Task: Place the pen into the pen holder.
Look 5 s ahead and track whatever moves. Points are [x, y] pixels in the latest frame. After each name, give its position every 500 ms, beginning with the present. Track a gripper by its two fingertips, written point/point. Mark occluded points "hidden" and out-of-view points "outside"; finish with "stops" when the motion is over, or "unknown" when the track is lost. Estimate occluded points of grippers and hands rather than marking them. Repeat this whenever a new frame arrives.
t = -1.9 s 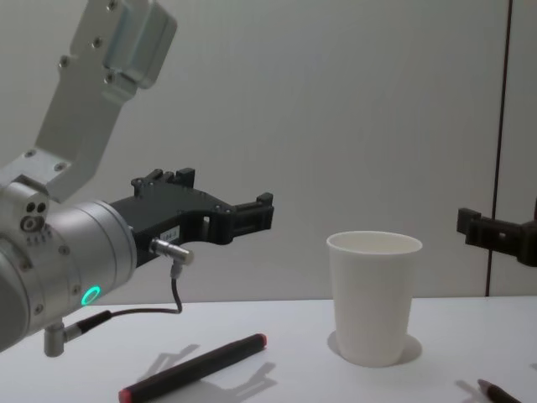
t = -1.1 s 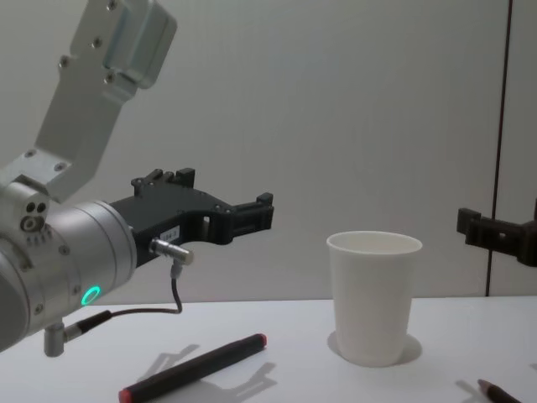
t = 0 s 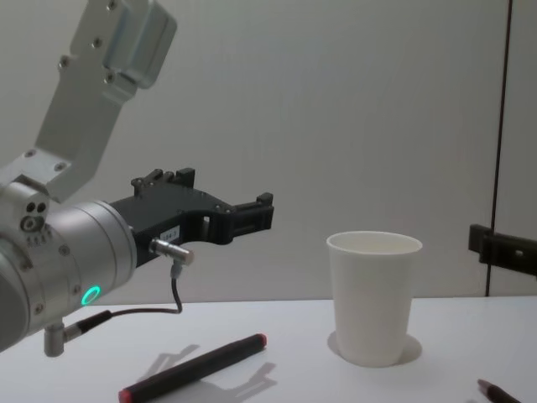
right gripper: [477, 238]/[535, 225] [501, 282]/[535, 270] [515, 341]/[535, 329] [511, 385]/[535, 372] outside outside outside outside outside outside outside

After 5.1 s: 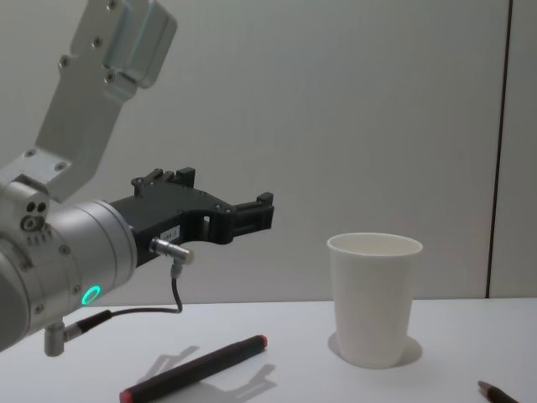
black pen with silver tip: [505, 397] [505, 397] [505, 397] [507, 397] [512, 391] [514, 354] [517, 317] [510, 274] [488, 219] [466, 164] [435, 135]
right gripper: outside outside outside outside outside outside outside [497, 269]/[517, 262] [472, 210]/[492, 203] [446, 151]/[467, 144] [415, 121]/[435, 114]

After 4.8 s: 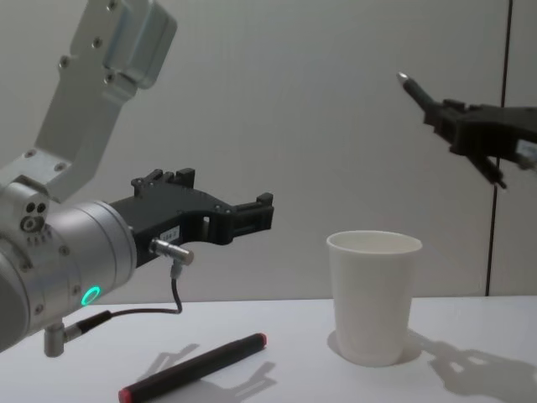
black pen with silver tip: [452, 131] [410, 142] [384, 162] [363, 189] [353, 232] [354, 248] [355, 264] [355, 271] stops
right gripper: [430, 115]/[451, 108] [391, 129]/[410, 122] [366, 150]/[384, 142] [347, 170]/[364, 162] [337, 177]/[361, 169] [342, 180]/[382, 167] [346, 183]/[403, 166] [365, 189]/[432, 171] [395, 199]/[465, 182] [427, 208]/[497, 193] [459, 218]/[530, 204]

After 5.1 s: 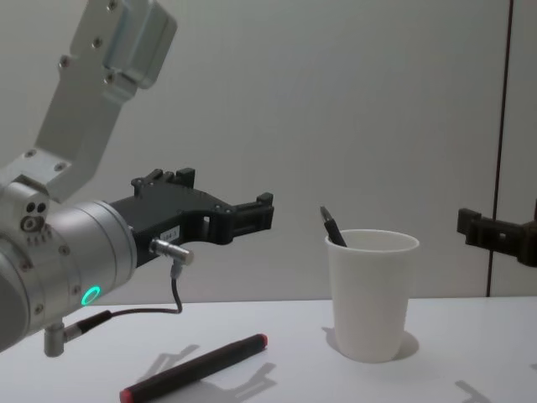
left gripper: [187, 176]/[266, 201] [187, 178]/[265, 203] [177, 196]/[253, 221] [162, 226]/[233, 252] [159, 280]/[225, 311] [163, 324]/[223, 358] [156, 342]/[215, 373] [148, 355]/[207, 385] [143, 361]/[202, 391] [149, 362]/[199, 388] [156, 365]/[190, 384]

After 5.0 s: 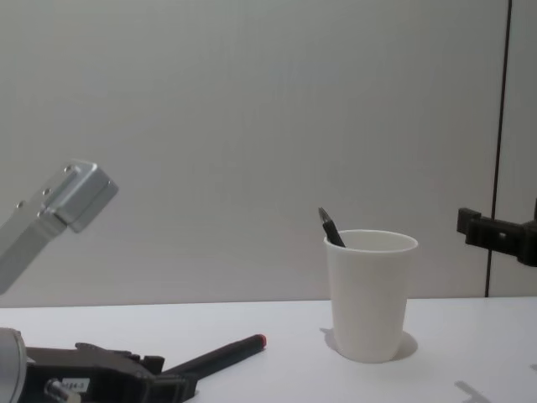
black marker with red ends: [193, 369] [193, 369] [192, 367] [191, 353] [197, 297] [222, 228] [284, 170] [337, 146] [368, 143] [380, 140] [383, 140]
left gripper: [156, 365]/[190, 384] [159, 368]/[184, 382] [161, 368]/[179, 380] [162, 356]/[179, 366] [169, 301]/[186, 311] [194, 233]/[211, 242] [250, 179]/[269, 189] [300, 156]/[321, 165] [329, 154]/[351, 163] [341, 152]/[362, 162] [343, 151]/[365, 161]
right gripper: [465, 220]/[535, 207] [465, 220]/[535, 207] [465, 220]/[535, 207] [465, 220]/[535, 207] [465, 220]/[535, 207] [465, 220]/[535, 207] [465, 220]/[535, 207] [465, 220]/[535, 207] [465, 220]/[535, 207] [462, 217]/[535, 205] [468, 184]/[535, 200]

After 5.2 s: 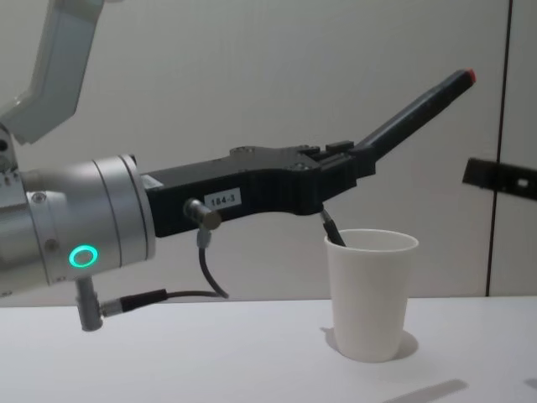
right gripper: [471, 171]/[535, 198] [461, 139]/[509, 192] [452, 106]/[481, 185] [430, 85]/[451, 175] [399, 71]/[420, 163] [398, 65]/[420, 158] [397, 59]/[420, 153] [397, 61]/[419, 146] [400, 73]/[417, 135] [403, 86]/[415, 125] [404, 94]/[414, 118]

